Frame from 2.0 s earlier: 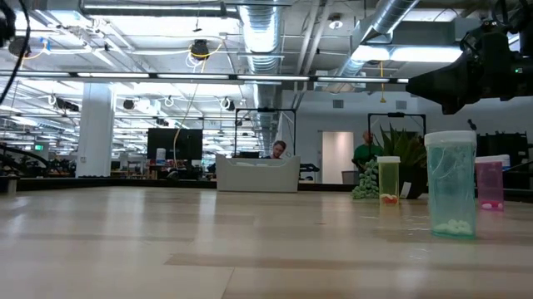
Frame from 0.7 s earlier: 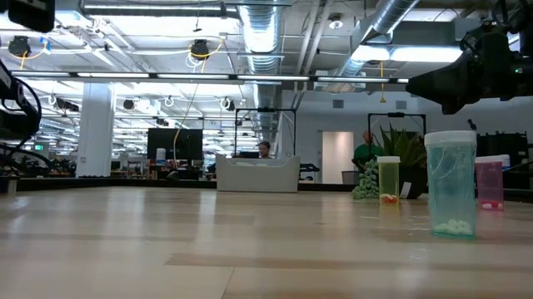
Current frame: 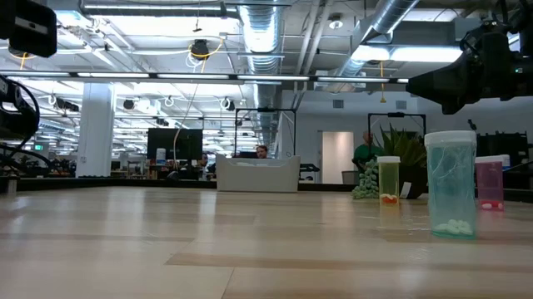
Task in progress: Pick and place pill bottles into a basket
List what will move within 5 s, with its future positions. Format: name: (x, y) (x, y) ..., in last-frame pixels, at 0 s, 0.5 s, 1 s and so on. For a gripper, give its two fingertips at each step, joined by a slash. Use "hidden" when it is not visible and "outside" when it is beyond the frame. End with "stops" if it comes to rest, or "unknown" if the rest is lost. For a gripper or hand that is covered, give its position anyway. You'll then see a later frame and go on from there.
robot's left gripper: outside outside (73, 3)/outside (110, 48)/(89, 39) (125, 67)/(109, 60) (126, 97)/(110, 90) (126, 83)/(109, 75) (128, 56)/(111, 49) (136, 56)/(126, 47) (138, 66)/(129, 57) (137, 66)/(129, 57)
robot's right gripper: (408, 84)/(406, 89) (408, 84)/(406, 89) (408, 84)/(406, 89) (408, 84)/(406, 89) (408, 84)/(406, 89) (408, 84)/(406, 89) (408, 84)/(406, 89) (408, 84)/(406, 89) (409, 86)/(406, 92) (421, 115)/(418, 122) (425, 75)/(420, 86)

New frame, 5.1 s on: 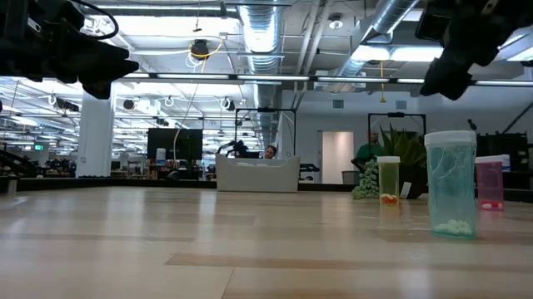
yellow pill bottle: (389, 181) (389, 181) (389, 181) (389, 181) (389, 181) (389, 181) (387, 179) (371, 164) (321, 123) (291, 122) (276, 142)
robot's right gripper: (428, 82)/(422, 93) (415, 115)/(407, 122) (408, 121)/(395, 127) (400, 142)/(388, 146) (391, 151)/(380, 154) (388, 160)/(377, 162) (395, 181)/(385, 181) (372, 156)/(366, 157) (303, 103)/(303, 104) (289, 119)/(290, 119) (275, 133)/(277, 134)

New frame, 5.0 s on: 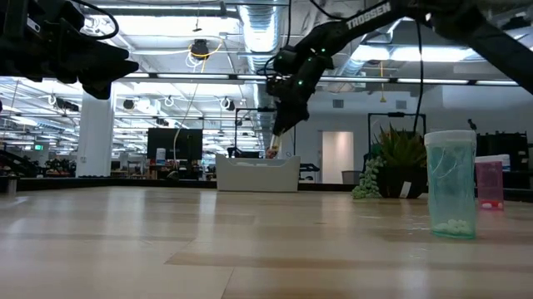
yellow pill bottle: (276, 142) (281, 154) (278, 152) (275, 153) (274, 164) hidden hidden hidden hidden hidden hidden
robot's right gripper: (275, 133)/(277, 134) (278, 145)/(281, 147) (275, 144)/(279, 146) (273, 143)/(276, 145) (273, 160)/(277, 162) (277, 162)/(281, 163) (276, 161)/(282, 163) (273, 142)/(278, 145) (267, 92)/(270, 98) (302, 59)/(298, 72) (337, 41)/(330, 57)

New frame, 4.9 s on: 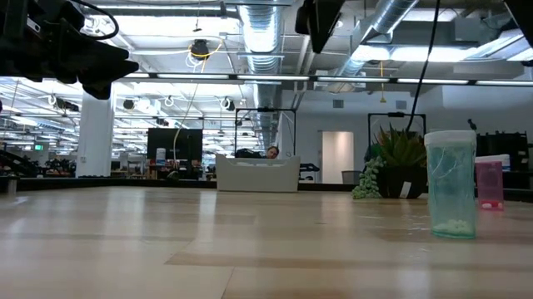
teal pill bottle: (451, 184) (451, 184) (451, 184) (456, 188) (474, 205) (481, 223) (481, 223) (481, 223) (473, 225) (387, 208) (232, 99)
robot's right gripper: (327, 36)/(321, 52) (394, 38)/(383, 62) (458, 90)/(440, 110) (455, 111)/(436, 128) (464, 162)/(438, 174) (441, 156)/(439, 172) (434, 155)/(458, 172) (429, 159)/(462, 175) (462, 235)/(495, 244) (401, 221)/(413, 227) (189, 49)/(198, 71)

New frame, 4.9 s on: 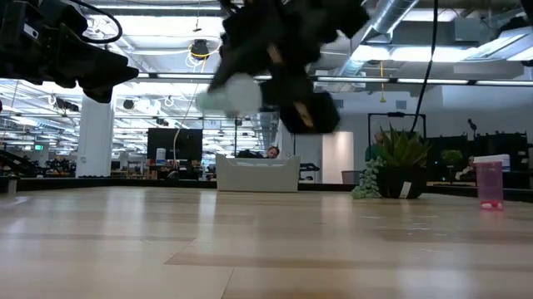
teal pill bottle: (229, 98) (246, 105) (264, 114) (284, 130) (297, 140) hidden hidden hidden hidden hidden hidden
robot's right gripper: (220, 89)/(233, 110) (225, 82)/(230, 94) (253, 112)/(258, 120) (274, 131)/(280, 138) (287, 143)/(293, 147) (285, 142)/(291, 146) (281, 139)/(293, 147) (270, 127)/(280, 136) (293, 78)/(299, 88) (403, 79)/(405, 84) (452, 97)/(452, 99)

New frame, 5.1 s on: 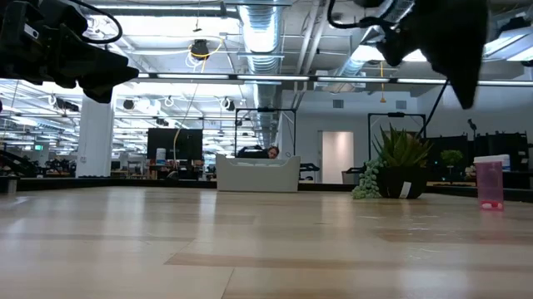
pink pill bottle: (490, 184) (490, 184) (490, 184) (477, 180) (413, 155) (321, 126) (298, 139) (276, 152) (279, 153) (282, 154) hidden
robot's right gripper: (470, 107)/(470, 108) (500, 144)/(497, 142) (485, 171)/(485, 168) (487, 170)/(487, 169) (414, 146)/(417, 149) (307, 109)/(312, 114) (274, 124)/(279, 127) (273, 143)/(278, 145) (278, 148)/(282, 149) (281, 149)/(285, 150) (281, 148)/(288, 150)

